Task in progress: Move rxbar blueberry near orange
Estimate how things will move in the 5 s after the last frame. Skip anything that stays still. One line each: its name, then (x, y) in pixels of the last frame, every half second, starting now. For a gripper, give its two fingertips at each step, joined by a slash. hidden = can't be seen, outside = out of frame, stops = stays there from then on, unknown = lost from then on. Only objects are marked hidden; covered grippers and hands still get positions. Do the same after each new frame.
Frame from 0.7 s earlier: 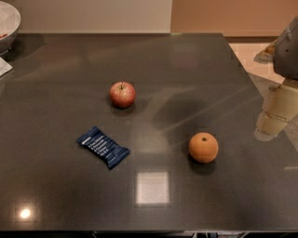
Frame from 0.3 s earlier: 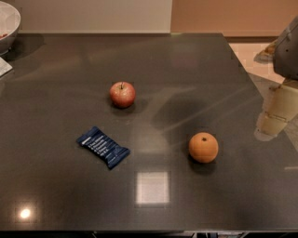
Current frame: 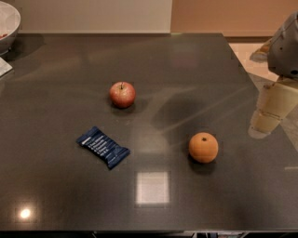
robot gripper: (257, 135)/(252, 58) (226, 129)/(226, 60) (195, 130)/(200, 65) (163, 135)/(174, 72) (135, 144)/(153, 83) (117, 152)/(140, 92) (111, 155)/(137, 97) (103, 161)/(135, 105) (96, 167)/(134, 114) (92, 170)/(128, 121) (97, 164)/(122, 129)

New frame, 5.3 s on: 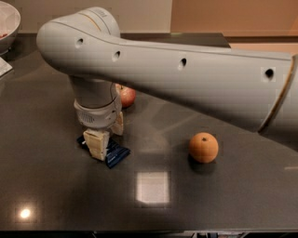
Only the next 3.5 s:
blue RXBAR snack bar: (103, 147) (112, 140) (121, 133) (137, 128) (153, 124) (161, 122) (168, 123) (173, 124)
robot gripper: (100, 159)/(118, 133) (110, 151)/(126, 129) (120, 144)/(133, 125) (135, 139)/(149, 122) (151, 134)/(164, 119) (160, 132)/(173, 118) (168, 132)/(180, 118) (173, 133)/(185, 119)

